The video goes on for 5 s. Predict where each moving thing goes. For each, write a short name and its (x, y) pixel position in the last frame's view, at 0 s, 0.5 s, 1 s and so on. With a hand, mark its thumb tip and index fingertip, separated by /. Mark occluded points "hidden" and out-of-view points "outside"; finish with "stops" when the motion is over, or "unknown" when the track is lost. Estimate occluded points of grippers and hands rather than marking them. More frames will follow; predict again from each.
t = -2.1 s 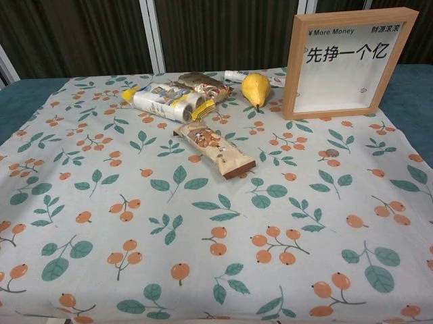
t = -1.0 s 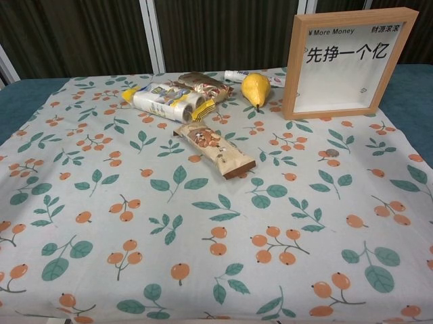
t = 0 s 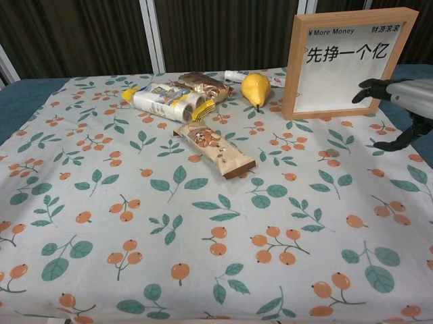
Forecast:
right robot hand: (375, 144)/(353, 101) (357, 152)/(349, 133) (348, 157)/(340, 138) (341, 160)/(333, 143) (339, 160)/(331, 147) (336, 161)/(329, 148) (337, 161)/(330, 147) (337, 161)/(331, 151) (335, 159)/(330, 152) stops

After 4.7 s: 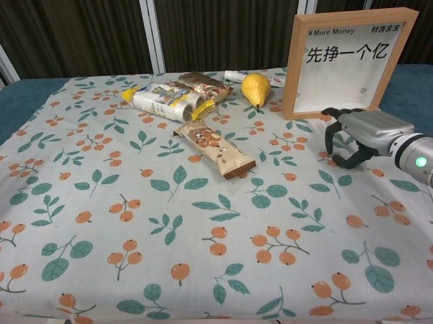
silver coin: (334, 155) (334, 155) (334, 155) (334, 154) (333, 153) (333, 151) (334, 149) (334, 144) (335, 111) (337, 49) hidden
right robot hand: (334, 157)/(329, 153) (333, 157)/(328, 151) (333, 158)/(326, 148) (332, 157)/(326, 148) (332, 155)/(327, 146) (332, 152)/(328, 145) (332, 149)/(331, 144) (333, 145)/(332, 141) (334, 112)/(333, 108) (336, 51)/(334, 46) outside

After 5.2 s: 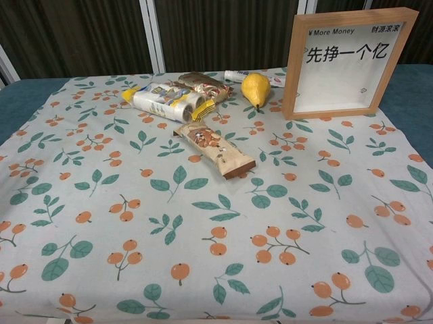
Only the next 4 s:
silver coin: hidden hidden hidden (350, 6) (350, 8) (348, 10) (350, 14) (327, 107) (326, 107)

